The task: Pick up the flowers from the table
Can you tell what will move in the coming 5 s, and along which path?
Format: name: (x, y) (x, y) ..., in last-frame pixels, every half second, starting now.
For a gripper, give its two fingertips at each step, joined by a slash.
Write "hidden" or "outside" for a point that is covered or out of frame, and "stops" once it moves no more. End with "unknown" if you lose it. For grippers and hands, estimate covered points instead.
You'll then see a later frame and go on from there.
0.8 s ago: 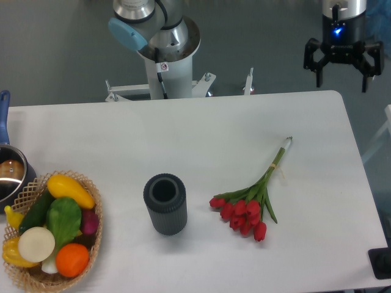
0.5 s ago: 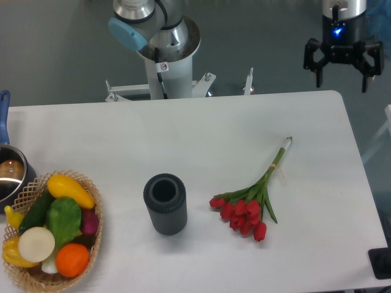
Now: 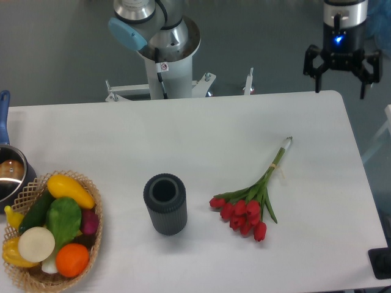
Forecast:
bouquet of red tulips: (251, 198) (251, 198) (251, 198) (251, 198) (251, 198) (251, 198) (251, 198) (250, 197) (253, 198) (256, 200) (260, 201)
black two-finger gripper: (317, 93)/(362, 99) (306, 108)/(348, 116) (283, 126)/(320, 138) (266, 142)/(299, 157) (251, 156)/(282, 173) (251, 161)/(280, 179) (250, 166)/(278, 184) (257, 173)/(269, 181) (265, 175)/(270, 179) (270, 173)/(275, 176) (273, 171)/(279, 174)

